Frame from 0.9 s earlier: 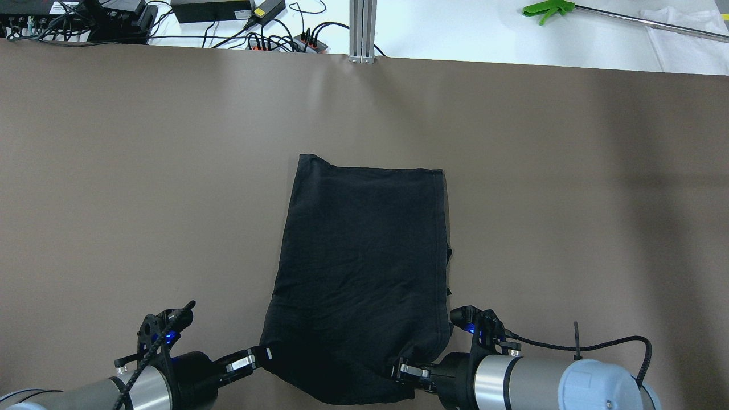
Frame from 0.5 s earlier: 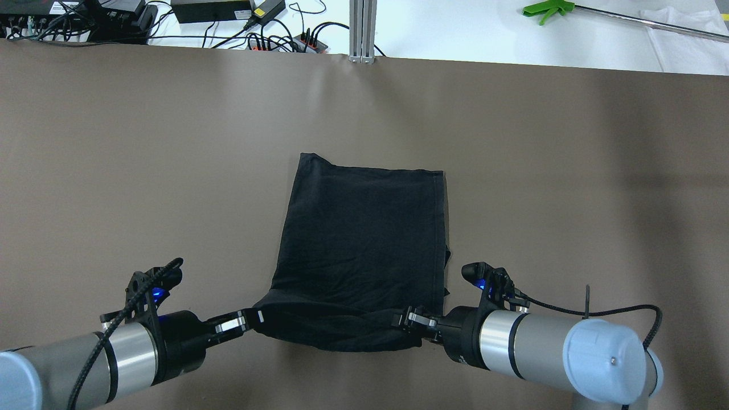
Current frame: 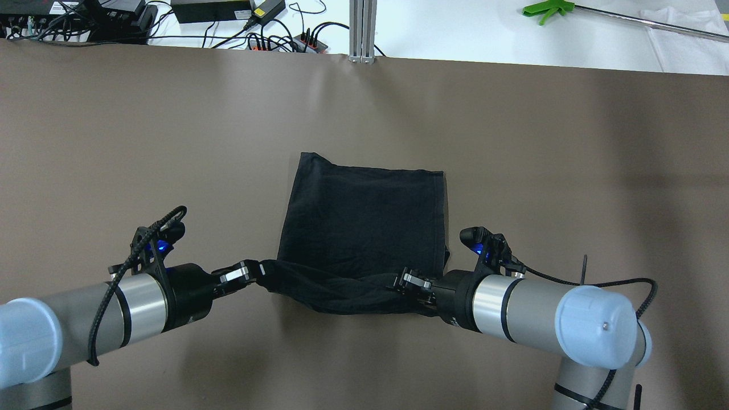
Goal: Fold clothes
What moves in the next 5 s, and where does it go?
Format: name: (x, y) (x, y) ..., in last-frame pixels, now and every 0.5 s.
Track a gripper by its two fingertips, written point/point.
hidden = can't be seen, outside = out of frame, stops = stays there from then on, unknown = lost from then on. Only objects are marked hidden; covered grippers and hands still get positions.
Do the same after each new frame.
robot's left gripper: (272, 270)/(273, 269) (274, 232)/(276, 231) (289, 205)/(291, 204) (289, 196)/(290, 195) (291, 195)/(300, 190) (273, 193)/(304, 174) (240, 162)/(272, 141) (201, 152)/(232, 132) (182, 156)/(214, 137) (181, 158)/(213, 138) (164, 144)/(197, 124)
robot's right gripper: (389, 283)/(392, 285) (401, 252)/(403, 253) (392, 239)/(394, 241) (394, 225)/(396, 226) (395, 218)/(402, 222) (385, 207)/(416, 226) (366, 215)/(399, 234) (345, 224)/(381, 237) (367, 199)/(402, 207) (431, 151)/(465, 156) (496, 116)/(531, 116)

